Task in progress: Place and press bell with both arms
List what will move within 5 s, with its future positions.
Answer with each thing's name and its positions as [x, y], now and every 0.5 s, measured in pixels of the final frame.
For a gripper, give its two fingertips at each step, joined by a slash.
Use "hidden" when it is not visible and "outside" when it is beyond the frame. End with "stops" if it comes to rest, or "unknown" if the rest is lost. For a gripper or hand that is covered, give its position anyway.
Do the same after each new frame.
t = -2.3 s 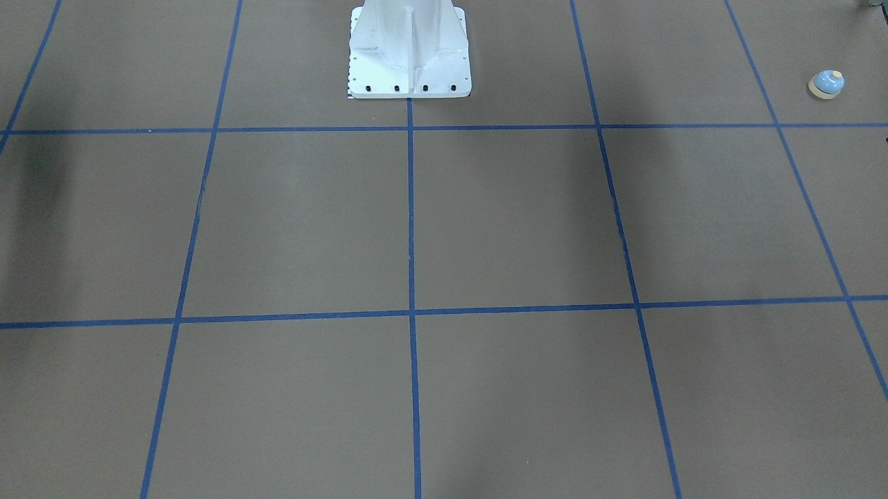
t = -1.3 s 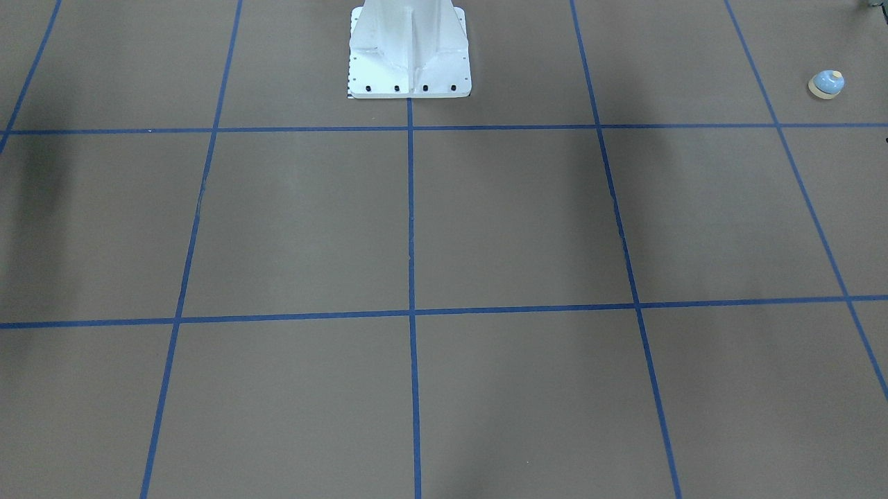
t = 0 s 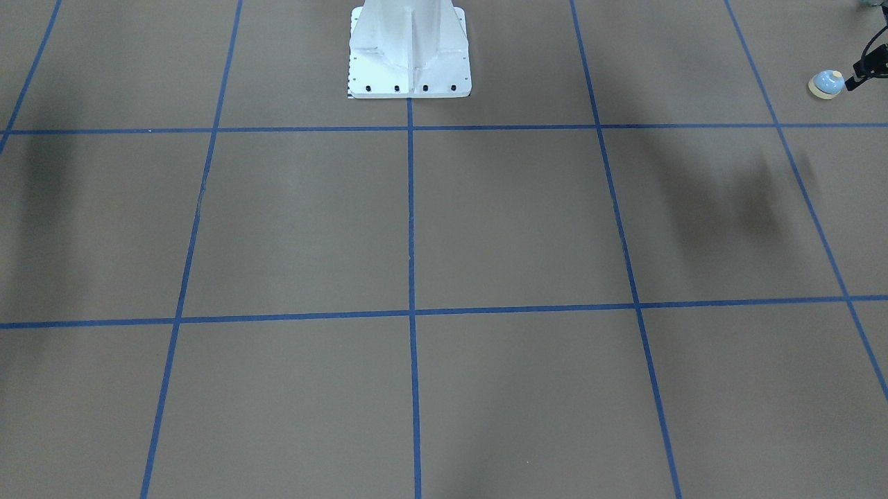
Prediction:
robot's left gripper: outside/[848, 88] [886, 84]/[848, 87] [878, 77]/[842, 81] [865, 72]/[833, 78] [860, 78]/[828, 84] [858, 78]/[825, 84] [854, 80]/[820, 85] [850, 83]/[816, 85] stops

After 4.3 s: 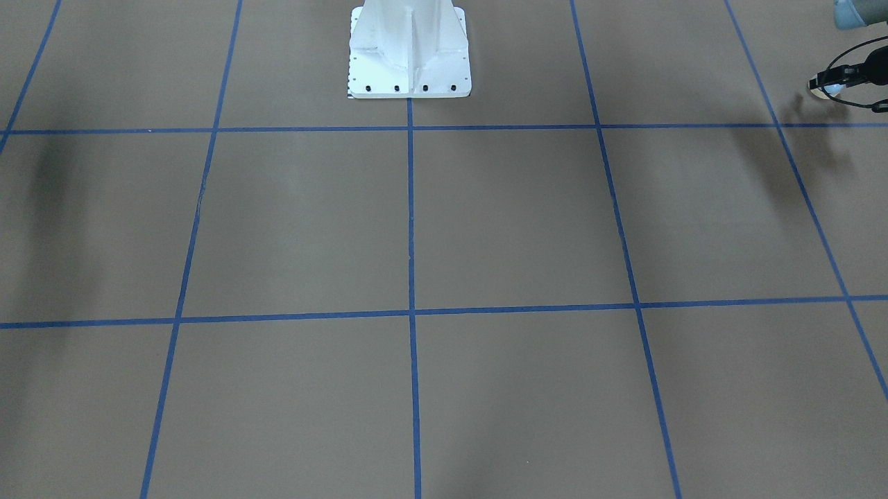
small blue bell: [826, 85] [826, 85] [826, 85] [822, 87] [811, 95] [796, 111] [755, 168] [650, 198] [546, 229] [484, 247] hidden
robot's left gripper: [844, 85]/[811, 86] [844, 83]/[811, 85] [843, 84]/[810, 85] [836, 84]/[812, 86] [827, 89]/[804, 89] [806, 107]/[782, 106] [773, 164]/[743, 163] [685, 197]/[651, 195] [566, 220]/[529, 218] [482, 248]/[446, 249] [448, 244]/[412, 246]

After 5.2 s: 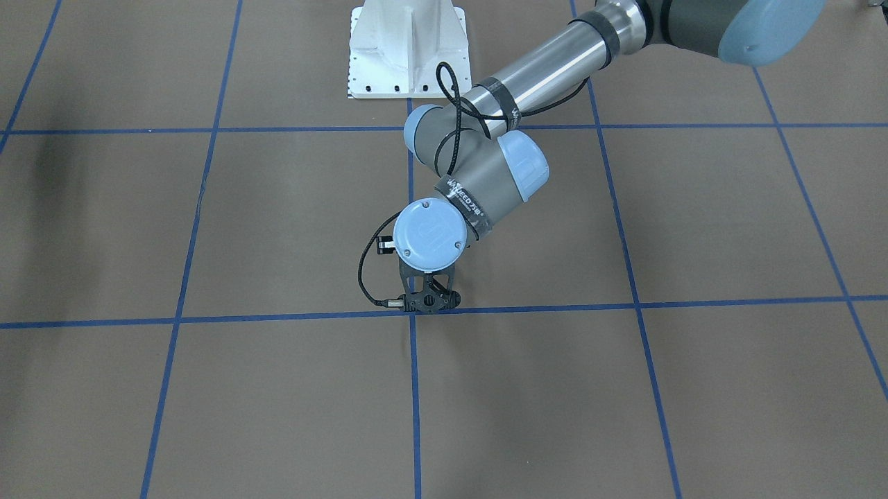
robot's left gripper: [439, 243]/[404, 245] [431, 242]/[397, 244] [429, 244]/[394, 246] [435, 247]/[388, 249] [457, 257]/[405, 257] [568, 251]/[519, 248] [660, 243]/[612, 238] [687, 233]/[639, 228] stops
robot's right gripper: outside outside outside outside [14, 236]/outside [219, 241]/[168, 242] [343, 224]/[337, 224] [402, 232]/[402, 232] [412, 253]/[412, 253] stops

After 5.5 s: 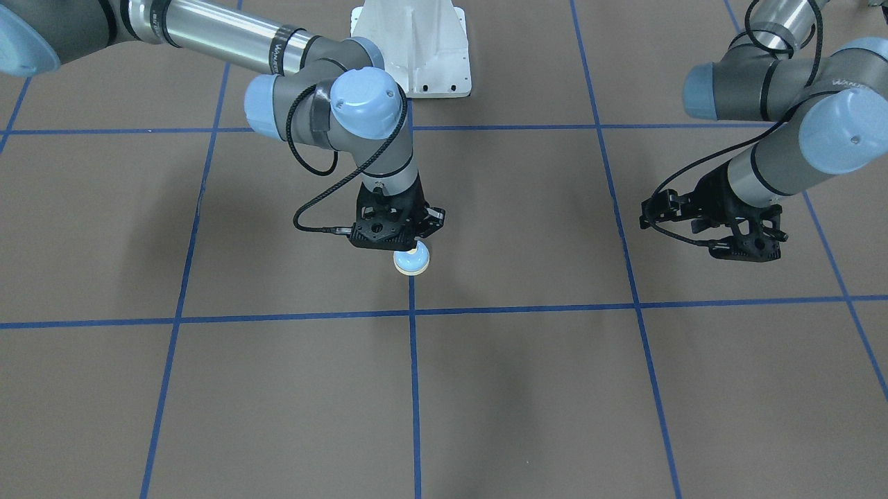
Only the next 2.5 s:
robot's left gripper: [690, 229]/[643, 224] [706, 229]/[658, 223] [812, 228]/[762, 217] outside/[876, 187] outside outside
robot's right gripper: [407, 250]/[407, 250] [294, 245]/[294, 245] [79, 253]/[68, 254] outside outside outside

